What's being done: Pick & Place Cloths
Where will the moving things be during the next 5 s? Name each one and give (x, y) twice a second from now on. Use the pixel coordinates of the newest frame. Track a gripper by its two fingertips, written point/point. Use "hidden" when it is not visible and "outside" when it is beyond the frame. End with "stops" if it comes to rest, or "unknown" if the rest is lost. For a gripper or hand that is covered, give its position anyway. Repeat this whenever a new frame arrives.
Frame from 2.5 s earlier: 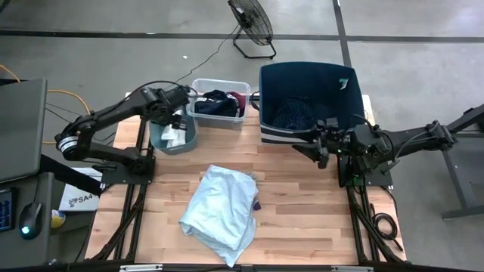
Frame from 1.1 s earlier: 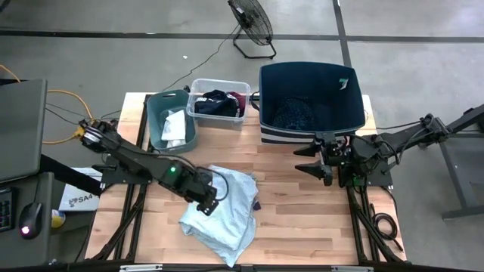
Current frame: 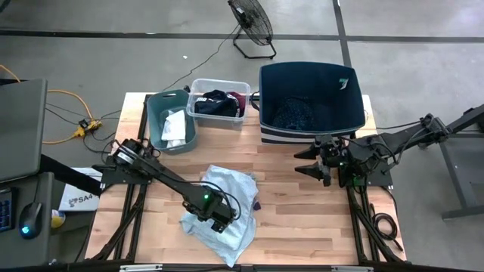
light blue cloth: (222, 213) (222, 213) (222, 214) (222, 214) (217, 213) (210, 195) (217, 176) (227, 156) (238, 137) (233, 154) (229, 171)
robot's left gripper: (199, 214)/(214, 225) (199, 215)/(213, 225) (202, 217)/(208, 222) (203, 221)/(204, 222) (199, 212)/(201, 214) (199, 193)/(200, 195) (205, 153)/(206, 155) (209, 131)/(210, 133) (230, 140)/(231, 143) (219, 155)/(218, 158) (210, 171)/(209, 174)
robot's right gripper: (295, 169)/(294, 158) (295, 168)/(294, 158) (295, 169)/(294, 159) (296, 172)/(294, 162) (296, 172)/(295, 162) (296, 173)/(295, 162) (296, 173)/(295, 162) (295, 168)/(291, 155) (291, 156)/(289, 141) (288, 148)/(288, 133) (268, 159)/(269, 143)

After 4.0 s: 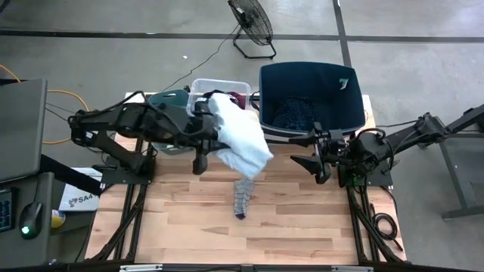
light blue cloth: (238, 137) (233, 154) (229, 171) (225, 186) (225, 189) (225, 189) (226, 188) (231, 193) (237, 194) stops
robot's left gripper: (230, 140)/(231, 143) (219, 155)/(218, 158) (210, 171)/(209, 174) (215, 185)/(215, 188) (217, 186)/(217, 188) (217, 186)/(217, 188) (227, 179)/(227, 181) (240, 167)/(239, 169) (233, 160)/(233, 163) (236, 149)/(236, 152) (246, 141)/(246, 144)
robot's right gripper: (291, 156)/(289, 141) (288, 148)/(288, 133) (268, 159)/(269, 143) (265, 162)/(262, 146) (250, 166)/(244, 150) (236, 181)/(227, 167) (228, 190)/(219, 176) (233, 197)/(223, 184) (244, 199)/(233, 191) stops

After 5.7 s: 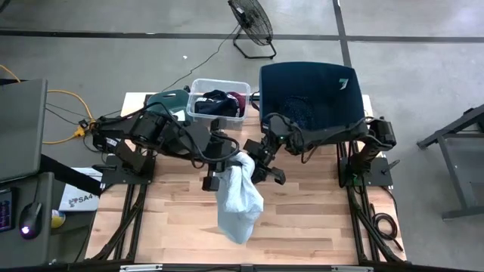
light blue cloth: (238, 197) (233, 192) (239, 156) (263, 101) (285, 69) (300, 68) (313, 84) (309, 101) (303, 107) (300, 112) (298, 113)
robot's left gripper: (247, 141)/(247, 146) (235, 115)/(238, 132) (214, 96)/(219, 114) (198, 94)/(203, 111) (186, 93)/(191, 109) (184, 102)/(189, 117) (183, 113)/(188, 126) (182, 117)/(186, 129) (182, 119)/(186, 131) (183, 122)/(186, 135) (191, 129)/(194, 142)
robot's right gripper: (243, 197)/(242, 197) (240, 195)/(239, 195) (242, 156)/(241, 155) (271, 97)/(271, 96) (287, 66)/(288, 65) (300, 65)/(301, 64) (314, 84)/(315, 83) (308, 95)/(309, 94) (302, 101)/(302, 100) (297, 107)/(300, 103) (295, 108)/(304, 102)

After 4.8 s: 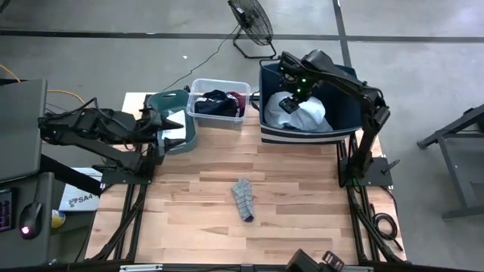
robot's left gripper: (184, 125)/(187, 138) (207, 143)/(209, 157) (228, 164)/(230, 176) (237, 179)/(239, 190) (240, 183)/(240, 195) (242, 185)/(242, 197) (242, 189)/(242, 195) (240, 192)/(241, 192) stops
robot's right gripper: (293, 110)/(301, 104) (304, 104)/(313, 99) (312, 115)/(320, 107) (304, 147)/(308, 134) (293, 181)/(294, 167) (293, 187)/(295, 173) (292, 192)/(295, 179) (289, 201)/(290, 190) (297, 185)/(296, 175) (304, 174)/(300, 166) (305, 173)/(301, 165)

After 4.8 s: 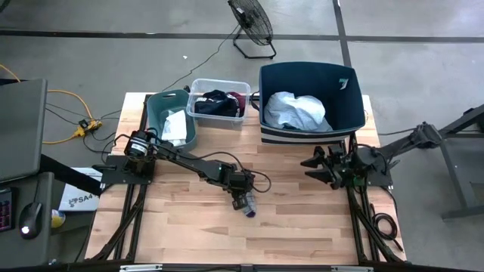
grey sock with dark toe: (247, 199) (247, 199) (247, 202) (234, 194) (208, 167) (185, 137) (180, 126) stops
robot's left gripper: (240, 193)/(240, 193) (240, 193)/(240, 193) (240, 195)/(240, 195) (235, 186)/(235, 186) (203, 152)/(203, 152) (181, 119)/(181, 119) (164, 116)/(164, 116) (168, 117)/(168, 118) (167, 113)/(172, 120) (183, 117)/(187, 122) (204, 133)/(204, 135)

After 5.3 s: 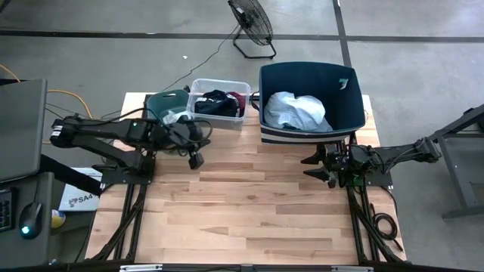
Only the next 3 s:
robot's left gripper: (210, 140)/(210, 140) (204, 150)/(204, 150) (190, 150)/(190, 150) (190, 158)/(190, 158) stops

